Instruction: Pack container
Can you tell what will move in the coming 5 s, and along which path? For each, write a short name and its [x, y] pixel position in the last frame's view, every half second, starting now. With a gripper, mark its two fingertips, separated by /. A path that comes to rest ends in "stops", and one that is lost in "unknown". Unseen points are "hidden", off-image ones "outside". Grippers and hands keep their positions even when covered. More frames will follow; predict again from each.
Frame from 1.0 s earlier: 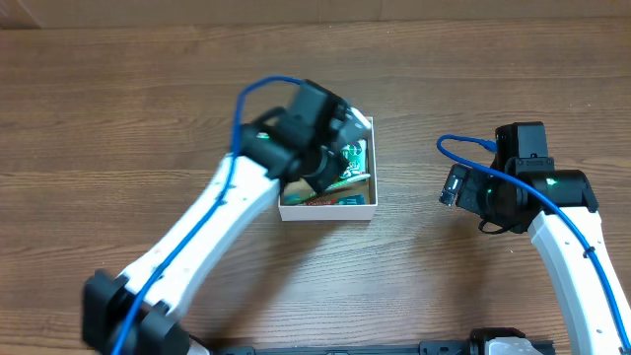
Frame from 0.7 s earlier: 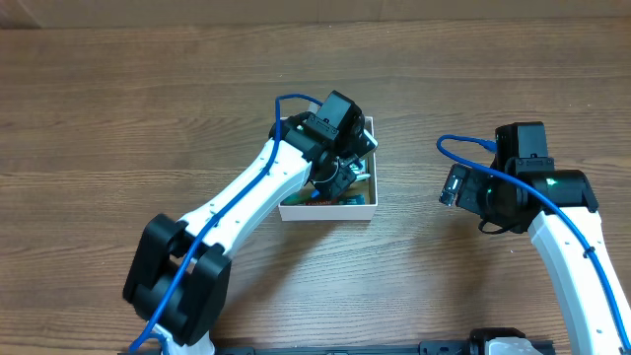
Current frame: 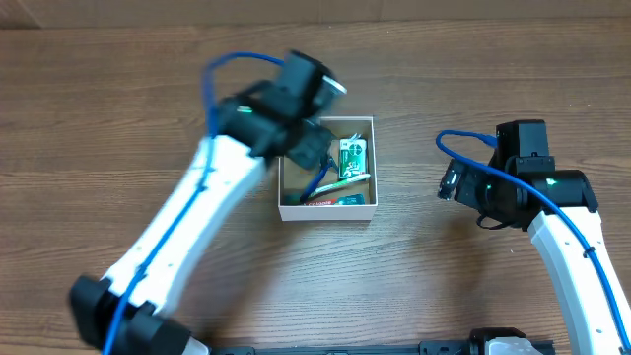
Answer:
robot's left gripper: [285, 124]/[315, 143] [170, 113]/[224, 100] [155, 123]/[211, 110] [120, 193]/[185, 178] [140, 236]/[199, 222] [141, 243]/[200, 229] stops
robot's right gripper: [443, 184]/[490, 203] [440, 122]/[485, 137] [456, 138]/[506, 155] [485, 203]/[541, 216] [481, 217]/[536, 231] [481, 218]/[536, 232] [492, 249]/[547, 258] [482, 192]/[536, 195] [460, 196]/[510, 200] [455, 198]/[505, 199] [455, 198]/[505, 199]

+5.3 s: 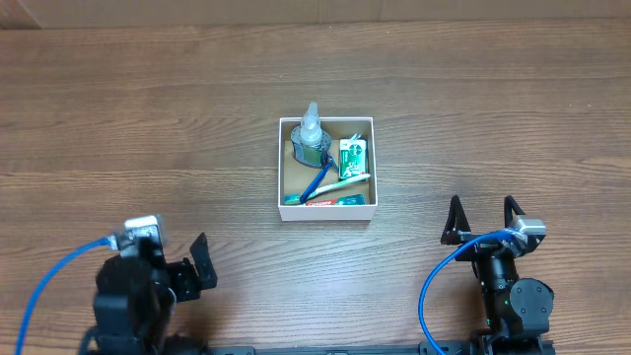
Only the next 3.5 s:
robot's left gripper: [146, 248]/[203, 237] [155, 197]/[213, 196] [167, 207]/[222, 210] stops

